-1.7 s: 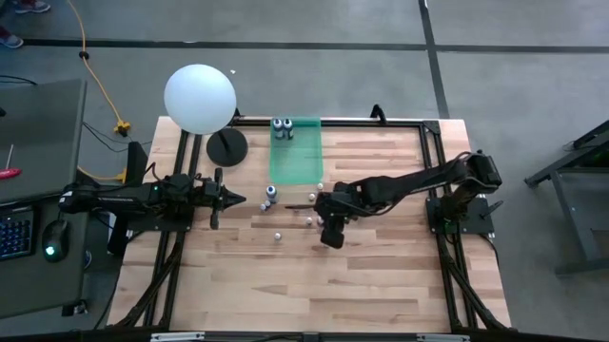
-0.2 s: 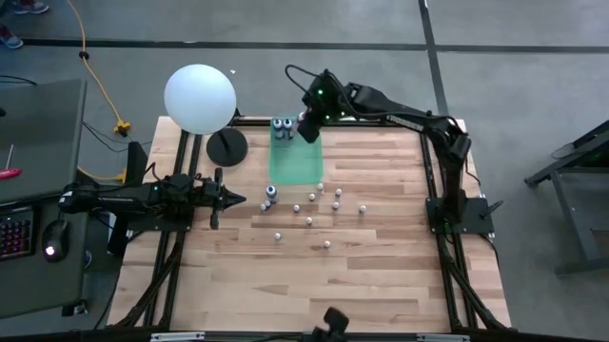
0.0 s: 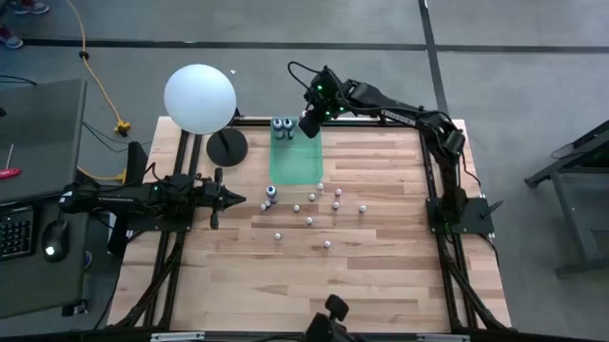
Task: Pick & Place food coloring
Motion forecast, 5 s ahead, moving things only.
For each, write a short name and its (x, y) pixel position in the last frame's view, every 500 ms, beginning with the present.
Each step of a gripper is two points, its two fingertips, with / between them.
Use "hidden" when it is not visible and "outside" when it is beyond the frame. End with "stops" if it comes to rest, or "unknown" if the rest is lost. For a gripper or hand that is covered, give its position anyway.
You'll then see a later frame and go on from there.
robot's right gripper: (304, 120)/(307, 116) (302, 125)/(305, 121) (301, 122)/(304, 118) (301, 122)/(305, 118) (299, 121)/(303, 117) (298, 121)/(302, 118) (299, 124)/(304, 118) (299, 121)/(304, 115) (316, 114)/(321, 108) (362, 115)/(362, 114) (400, 134)/(400, 134)

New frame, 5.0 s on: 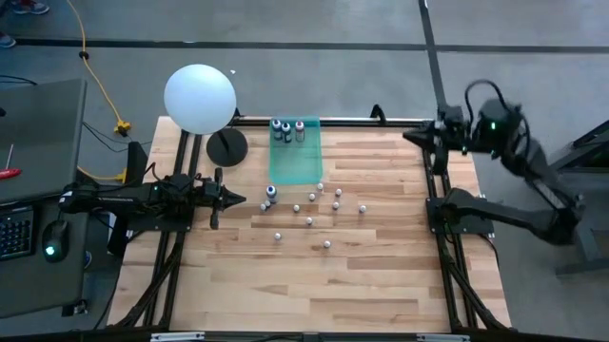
robot's left gripper: (246, 199)/(246, 199) (246, 199)/(246, 199) (246, 199)/(246, 199) (246, 199)/(246, 199) (246, 199)/(246, 199) (246, 200)/(246, 200) (246, 200)/(246, 200) (246, 200)/(246, 200) (246, 200)/(246, 200) (246, 201)/(246, 201) (242, 185)/(242, 187)
robot's right gripper: (400, 134)/(400, 134) (384, 146)/(384, 146) (376, 170)/(376, 170) (384, 169)/(384, 169) (392, 174)/(392, 174) (383, 199)/(383, 199) stops

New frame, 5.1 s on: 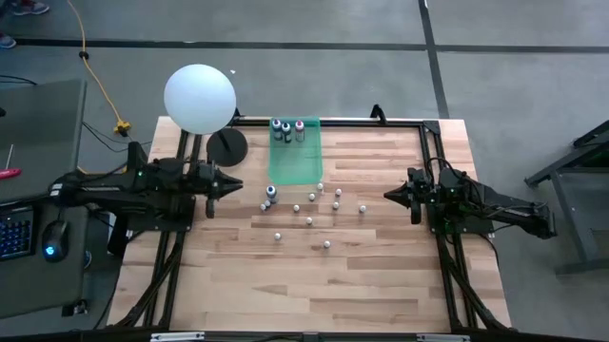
robot's left gripper: (244, 182)/(244, 186) (250, 171)/(251, 181) (264, 182)/(263, 197) (269, 170)/(270, 185) (268, 172)/(265, 187) (271, 180)/(268, 195) (272, 181)/(270, 195) (272, 182)/(270, 196) (273, 182)/(271, 197) (273, 183)/(272, 196) (271, 189)/(270, 197)

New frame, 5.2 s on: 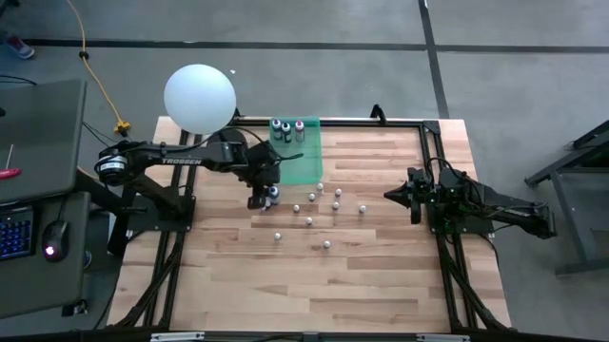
blue food coloring bottle: (274, 196) (274, 195) (285, 180) (297, 159) (307, 133) (308, 122) (309, 123) stops
robot's left gripper: (274, 189)/(273, 196) (274, 188)/(273, 196) (284, 179)/(284, 185) (294, 147)/(296, 155) (304, 123)/(306, 129) (305, 114)/(307, 120) (308, 114)/(310, 120) (309, 115)/(311, 121) (309, 119)/(310, 124) stops

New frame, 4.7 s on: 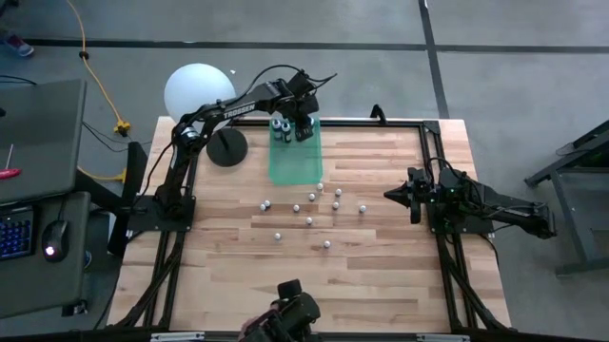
robot's left gripper: (308, 120)/(310, 125) (309, 120)/(310, 126) (308, 118)/(311, 127) (307, 117)/(310, 126) (306, 116)/(309, 125) (313, 107)/(317, 116) (309, 99)/(315, 106) (308, 98)/(314, 103) (314, 99)/(314, 99) (323, 111)/(323, 111) (343, 125)/(343, 125)

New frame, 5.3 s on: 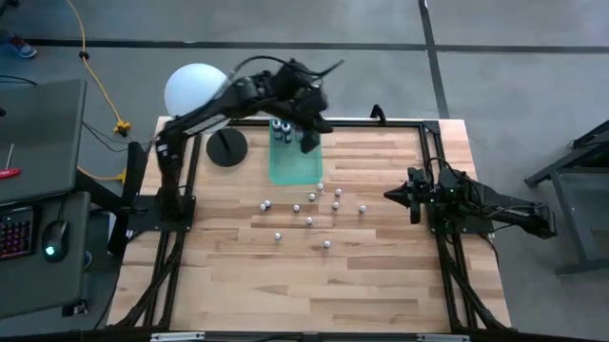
robot's left gripper: (330, 129)/(330, 129) (268, 148)/(268, 148) (245, 179)/(245, 179) (240, 217)/(240, 217) (252, 217)/(252, 217) (251, 205)/(253, 211) (254, 203)/(257, 212) (258, 203)/(263, 212) stops

